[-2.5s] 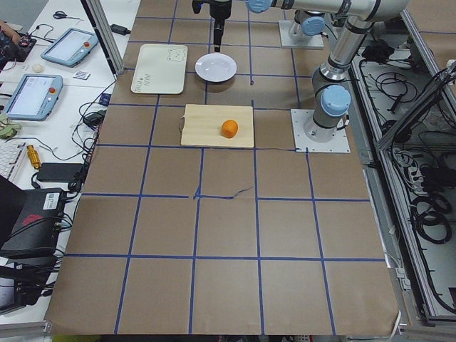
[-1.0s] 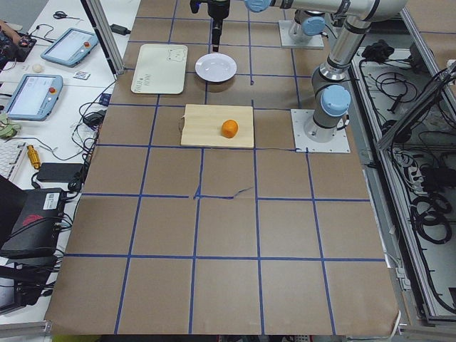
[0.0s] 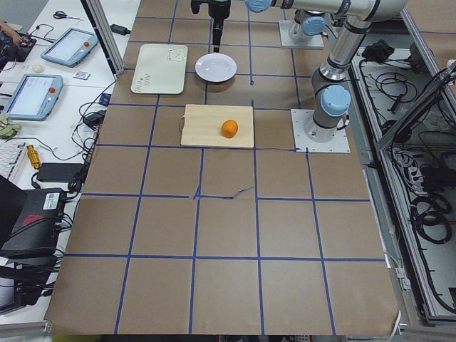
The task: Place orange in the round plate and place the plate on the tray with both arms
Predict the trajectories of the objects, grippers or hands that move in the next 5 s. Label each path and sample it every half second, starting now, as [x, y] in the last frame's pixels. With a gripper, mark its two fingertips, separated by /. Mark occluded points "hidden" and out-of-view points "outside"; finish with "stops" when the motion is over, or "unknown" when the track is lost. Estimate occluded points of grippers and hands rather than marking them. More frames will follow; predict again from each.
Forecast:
orange: [229, 129] [229, 129] [229, 129] [229, 129] [228, 128] [221, 118] [214, 108] [211, 97] [214, 82] [216, 67] [218, 66]
robot's left gripper: [217, 52]/[219, 39] [222, 58]/[223, 44] [235, 88]/[236, 75] [239, 116]/[244, 105] [231, 131]/[236, 119] [228, 135]/[233, 125] [218, 126]/[222, 116] [211, 94]/[211, 85] [216, 75]/[213, 65] [220, 70]/[217, 61] [217, 68]/[213, 56]

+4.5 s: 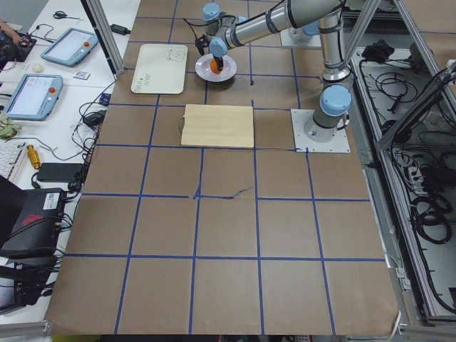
orange: [217, 66] [218, 66] [219, 66] [219, 66] [219, 66] [219, 66] [219, 66] [219, 66] [219, 65] [208, 62] [198, 58]
white round plate: [216, 67] [216, 67] [216, 67] [216, 67] [216, 67] [216, 67] [216, 67] [216, 67] [216, 67] [207, 62] [199, 58]
robot's left gripper: [221, 70]/[217, 61] [216, 67]/[212, 55] [213, 49]/[210, 36] [224, 36]/[223, 23] [228, 41]/[230, 28] [221, 52]/[224, 38] stops
robot's right gripper: outside outside [203, 9]/[205, 2] [206, 38]/[207, 33] [210, 52]/[211, 49] [214, 58]/[215, 55] [215, 61]/[216, 58] [217, 63]/[217, 61] [217, 63]/[217, 63] [214, 61]/[214, 60] [204, 53]/[205, 53]

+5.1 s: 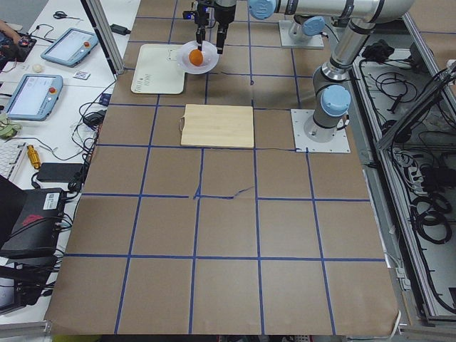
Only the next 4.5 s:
orange: [196, 58] [174, 53] [157, 58] [157, 60] [157, 63] stops
white round plate: [197, 57] [176, 52] [159, 57] [159, 60] stops
robot's right gripper: [202, 52]/[202, 52] [180, 46]/[180, 46] [166, 52]/[167, 52] [167, 54]/[167, 54] [166, 52]/[169, 51] [162, 36]/[168, 34] [175, 8]/[181, 2] outside outside outside

